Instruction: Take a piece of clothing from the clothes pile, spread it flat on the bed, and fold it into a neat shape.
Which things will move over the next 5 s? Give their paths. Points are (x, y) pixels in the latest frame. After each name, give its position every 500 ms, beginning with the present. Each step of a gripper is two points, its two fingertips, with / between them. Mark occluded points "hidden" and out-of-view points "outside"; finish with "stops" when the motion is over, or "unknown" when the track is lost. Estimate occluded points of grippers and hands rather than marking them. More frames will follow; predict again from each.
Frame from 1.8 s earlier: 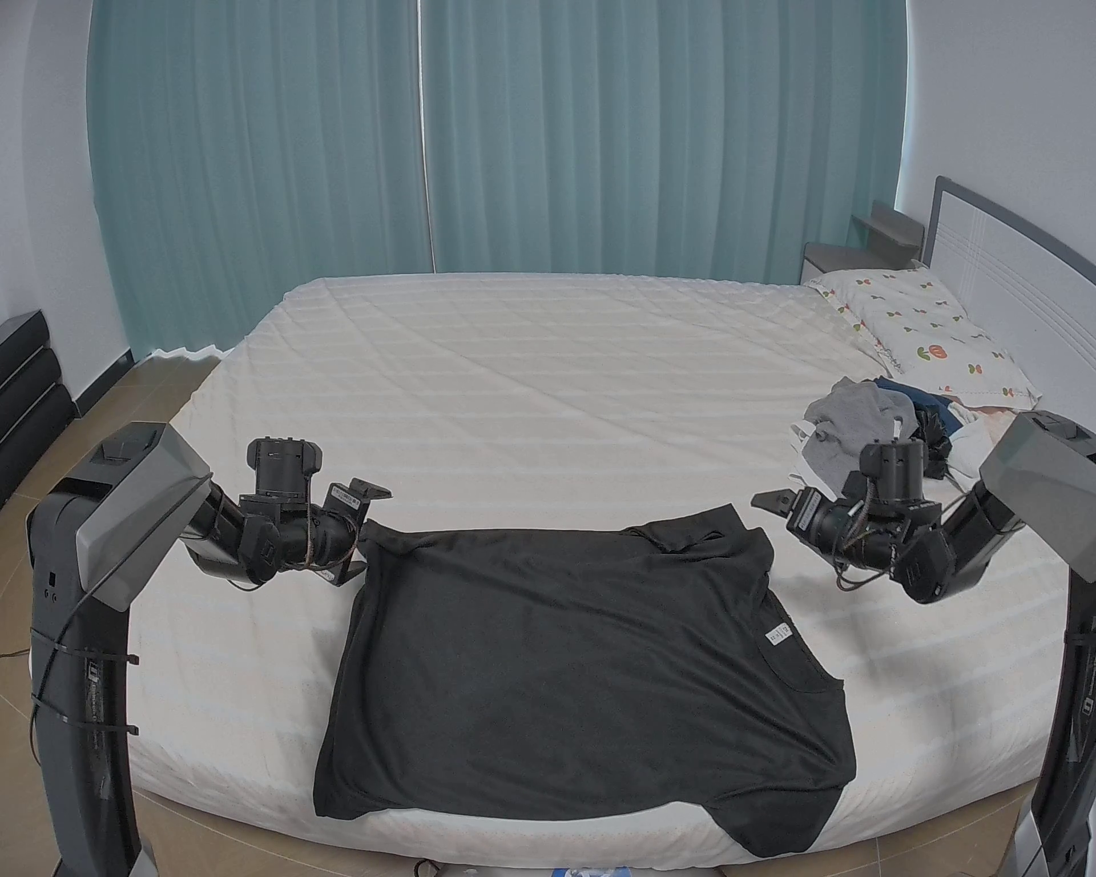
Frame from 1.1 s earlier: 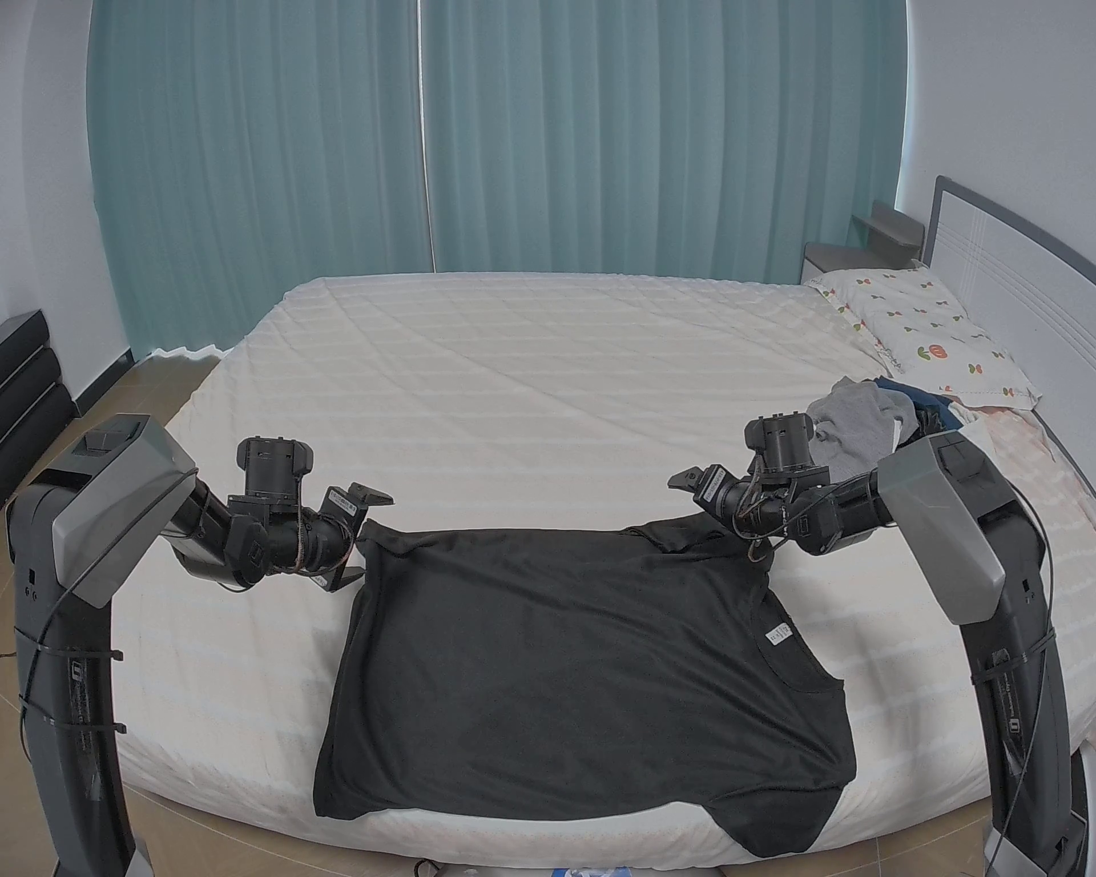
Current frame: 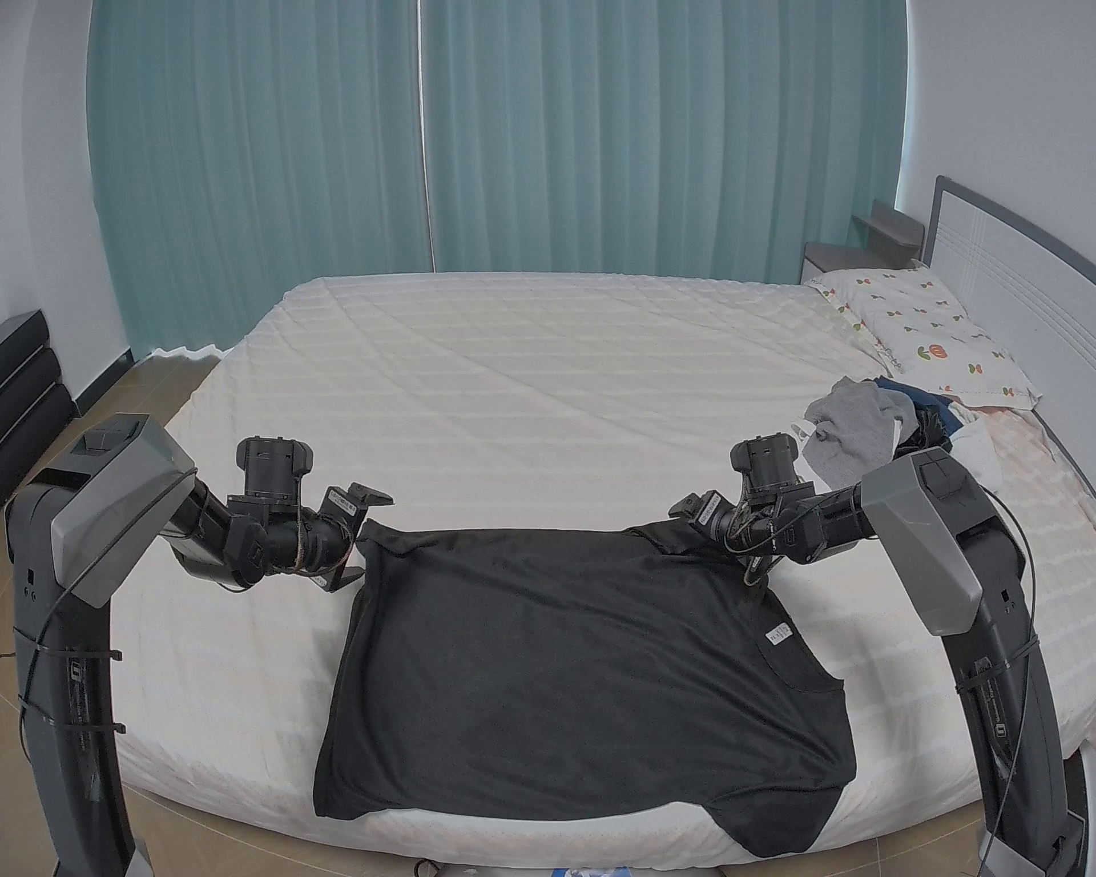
black T-shirt: (587, 677) (588, 672) (589, 668) (589, 669) (589, 671) (589, 671) (589, 671) (589, 671) (589, 671) (589, 671) (591, 649)
robot's left gripper: (363, 567)/(390, 502) (363, 567)/(391, 501) (361, 567)/(390, 502) (361, 567)/(390, 502) (361, 567)/(390, 502) (361, 562)/(389, 498) (349, 538)/(377, 475) (356, 547)/(388, 489) (358, 559)/(394, 505) (370, 534)/(372, 530) (355, 499)/(357, 496)
robot's right gripper: (677, 508)/(724, 548) (683, 517)/(713, 541) (699, 480)/(701, 483) (695, 455)/(700, 459) (675, 440)/(723, 470) (714, 427)/(760, 459) (742, 489)/(789, 519) (735, 508)/(782, 537) (748, 525)/(752, 527) (758, 506)/(760, 508) (778, 464)/(780, 466)

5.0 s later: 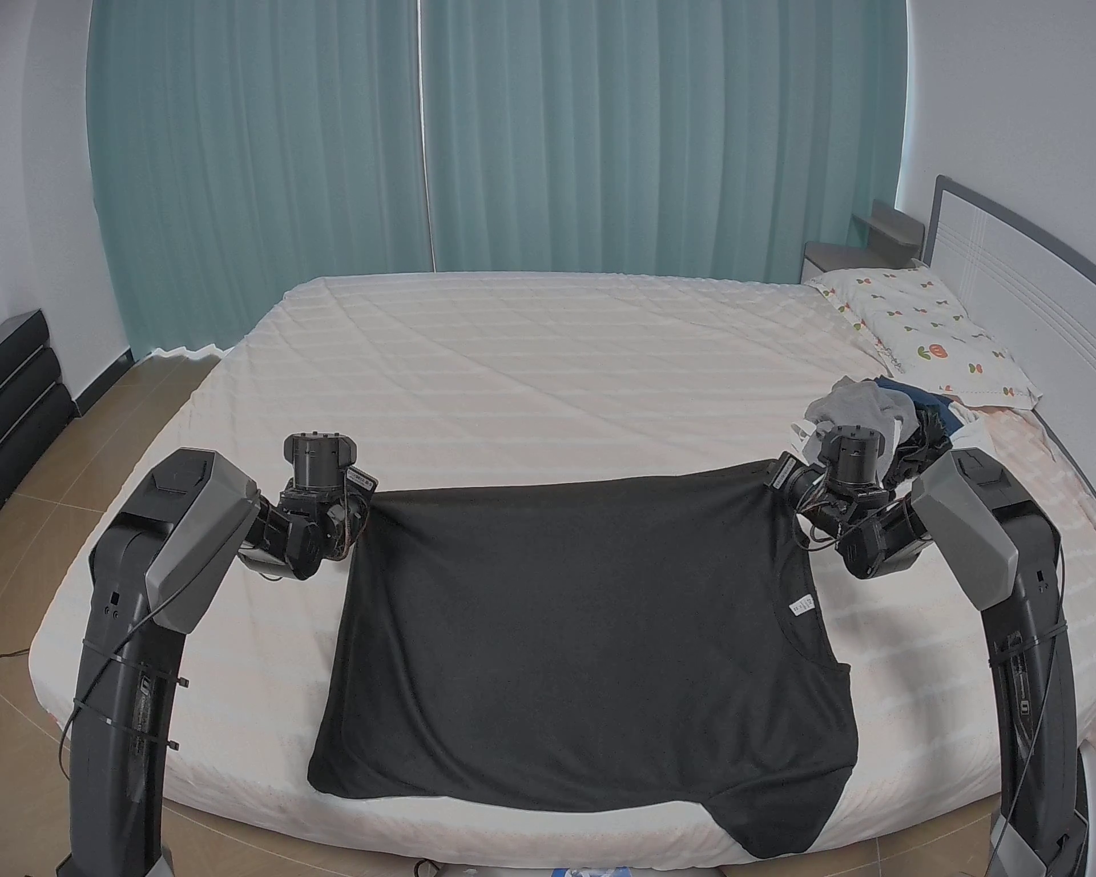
robot's left gripper: (355, 499)/(357, 496) (357, 503)/(359, 500) (360, 514)/(364, 507) (345, 546)/(379, 492) (336, 557)/(370, 498) (324, 596)/(362, 532) (313, 697)/(364, 646) (313, 738)/(374, 703) (311, 758)/(375, 729) (329, 745)/(332, 743) (301, 742)/(304, 742)
robot's right gripper: (778, 464)/(780, 466) (785, 461)/(787, 463) (775, 484)/(781, 488) (760, 480)/(805, 508) (793, 523)/(839, 557) (826, 617)/(870, 655) (821, 661)/(858, 699) (819, 674)/(856, 713) (820, 674)/(857, 712) (822, 672)/(858, 710) (814, 688)/(853, 723)

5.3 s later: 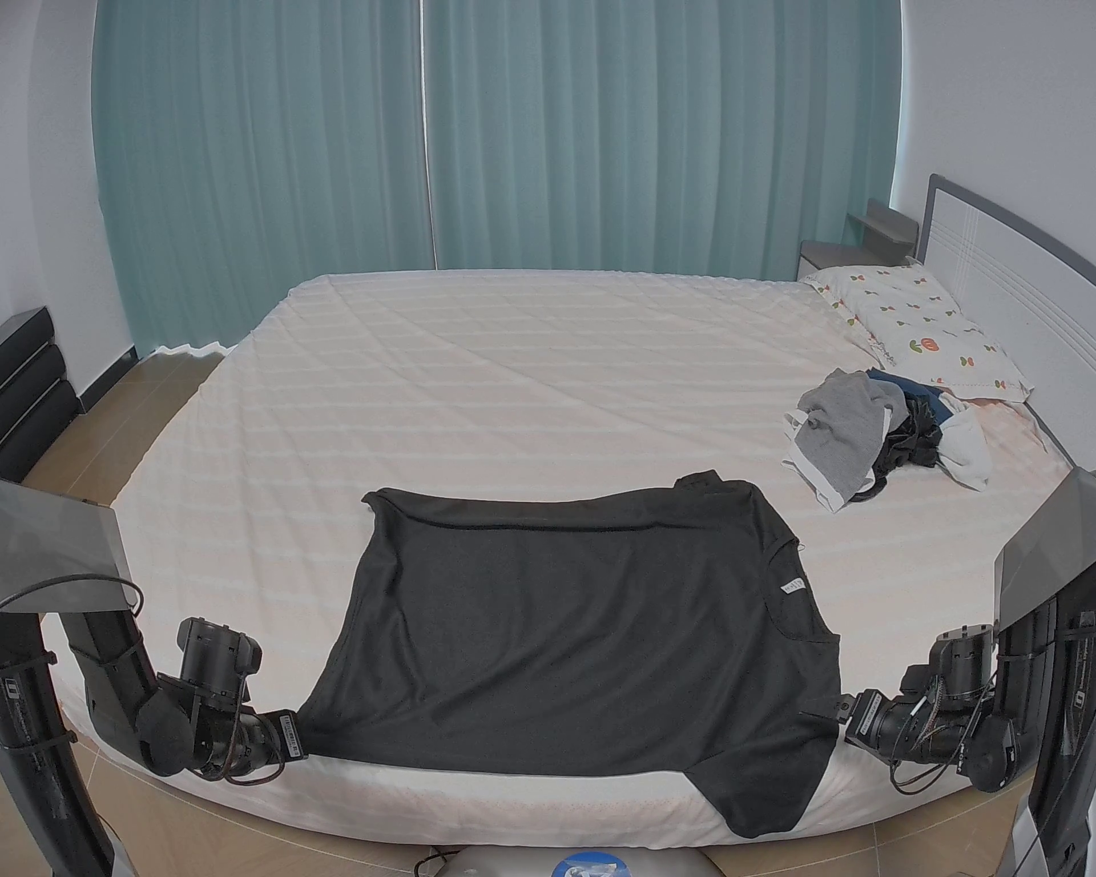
robot's left gripper: (284, 741)/(288, 740) (284, 742)/(288, 742) (286, 726)/(290, 725) (309, 705)/(312, 703) (310, 704)/(314, 701) (310, 706)/(313, 704) (311, 709)/(314, 707) (310, 722)/(313, 721) (300, 743)/(304, 741) (280, 780)/(284, 781) (282, 792)/(286, 792)
robot's right gripper: (807, 703)/(849, 733) (792, 719)/(835, 743) (833, 690)/(835, 691) (838, 640)/(842, 644) (816, 660)/(857, 684) (785, 711)/(832, 725) (781, 713)/(825, 726) (828, 731)/(830, 732) (846, 773)/(849, 773) (865, 797)/(868, 796) (862, 793)/(865, 792)

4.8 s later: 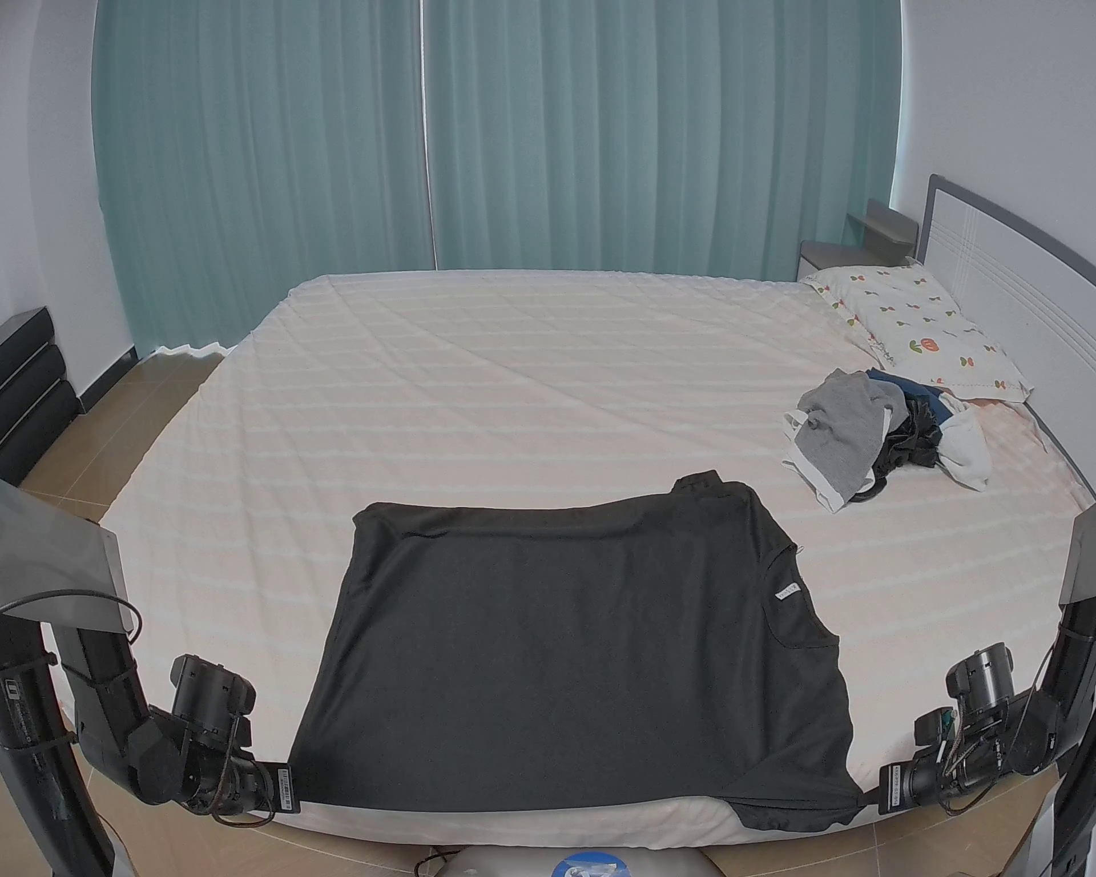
black T-shirt: (586, 660) (585, 660) (584, 660) (584, 660) (585, 660) (586, 660) (586, 660) (586, 660) (586, 677) (591, 683) (609, 690)
robot's left gripper: (279, 788)/(283, 789) (285, 795)/(290, 795) (253, 787)/(326, 792) (258, 734)/(324, 712) (257, 727)/(321, 702) (257, 726)/(322, 704) (258, 713)/(321, 687) (255, 696)/(314, 664) (263, 685)/(319, 647) (266, 686)/(322, 648) (278, 652)/(325, 600)
robot's right gripper: (864, 797)/(867, 797) (851, 800)/(857, 799) (822, 755)/(878, 757) (815, 709)/(866, 722) (844, 726)/(847, 727) (851, 739)/(857, 740) (833, 689)/(885, 703) (823, 598)/(855, 644) (821, 576)/(843, 631) stops

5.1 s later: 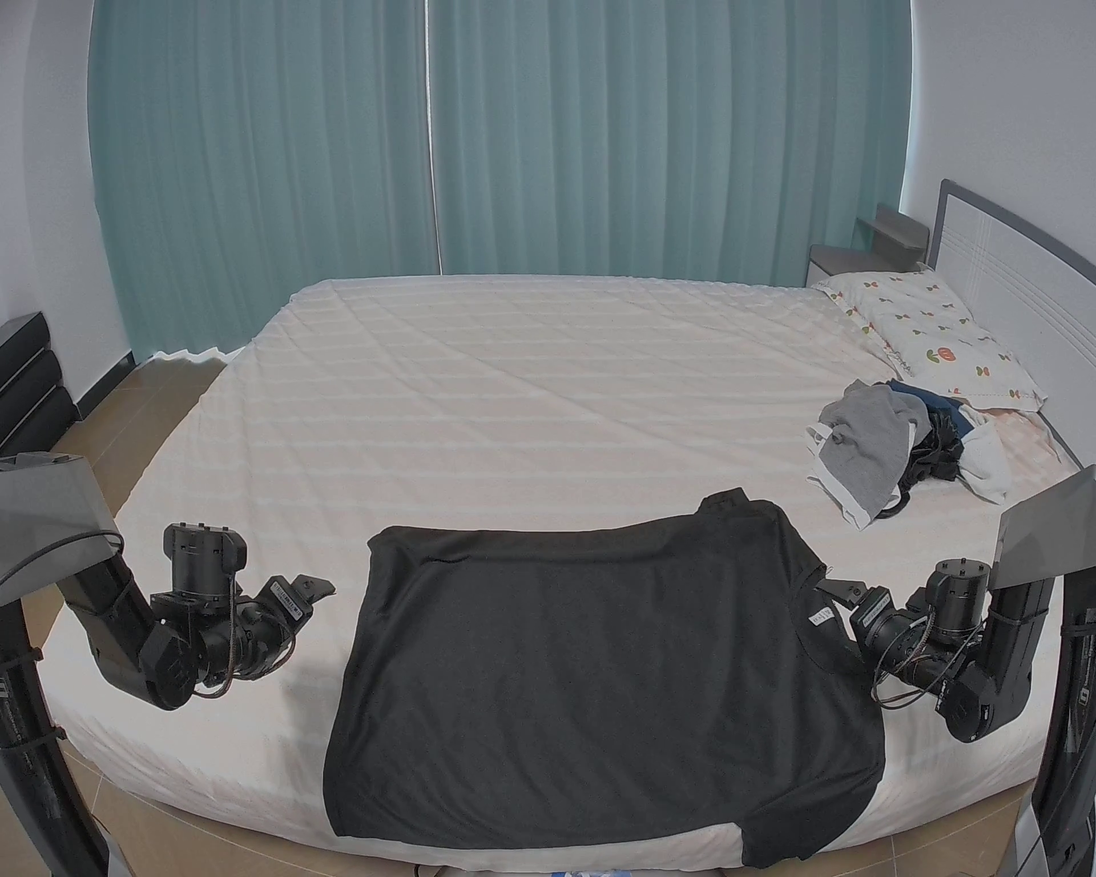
black T-shirt: (613, 692) (612, 702) (611, 702) (610, 699) (609, 696) (607, 691) (606, 692) (606, 694) (606, 690) (605, 639) (605, 628)
robot's left gripper: (285, 642)/(331, 588) (311, 586)/(355, 532) (339, 538)/(382, 487) (353, 555)/(395, 506) (374, 530)/(377, 526) (358, 511)/(360, 508) (361, 512)/(363, 509) (340, 543)/(380, 496) (318, 557)/(361, 504) (316, 640)/(366, 587) (322, 701)/(385, 679)
robot's right gripper: (824, 581)/(846, 636) (823, 585)/(845, 640) (819, 591)/(842, 645) (815, 598)/(837, 652) (811, 602)/(835, 655) (810, 602)/(834, 655) (809, 602)/(833, 656) (810, 603)/(834, 656) (819, 592)/(843, 646) (837, 630)/(875, 667) (845, 661)/(880, 697)

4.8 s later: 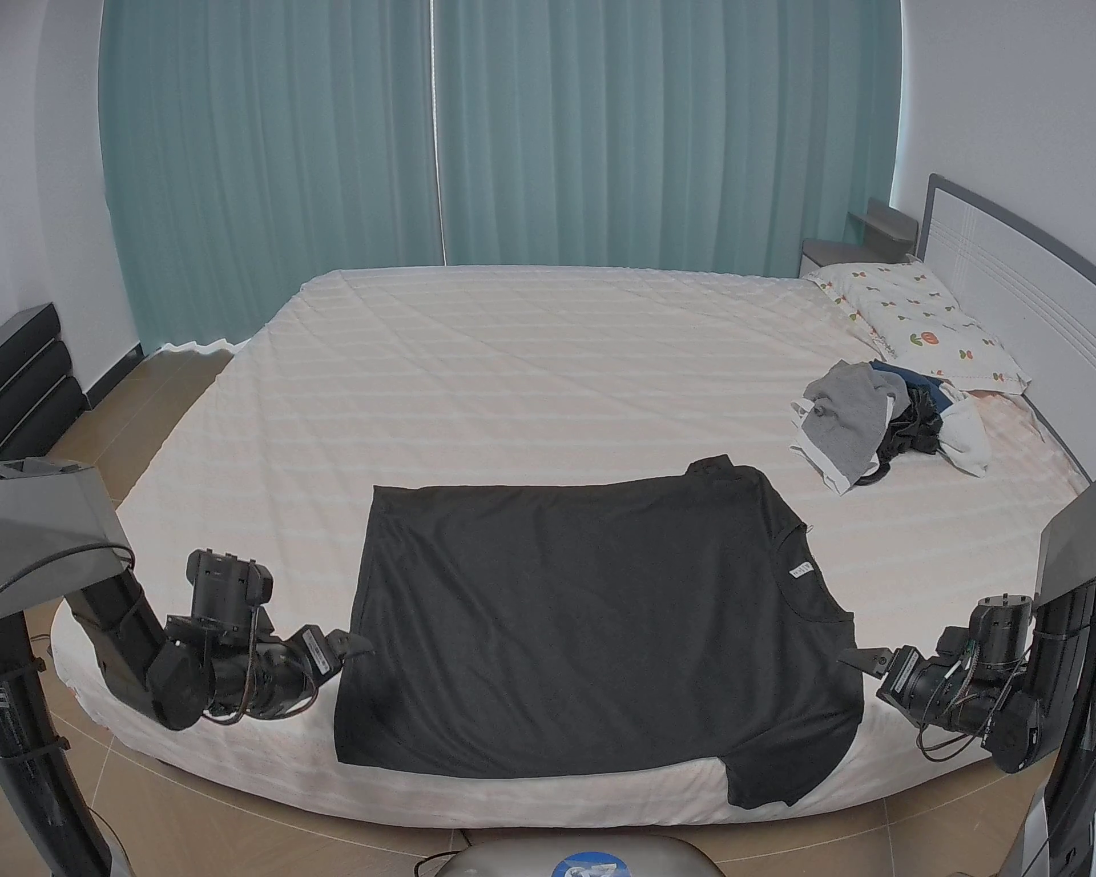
robot's left gripper: (312, 686)/(370, 644) (327, 726)/(392, 720) (332, 736)/(397, 732) (352, 734)/(399, 733) (348, 732)/(352, 731) (346, 725)/(350, 723) (346, 709)/(349, 708) stops
robot's right gripper: (844, 651)/(881, 687) (844, 666)/(879, 703) (840, 670)/(875, 706) (840, 667)/(876, 703) (841, 667)/(876, 702) (840, 688)/(881, 714) (831, 689)/(872, 714) (818, 711)/(862, 725) (803, 722)/(851, 718) (812, 735)/(857, 722) (829, 735)/(842, 731)

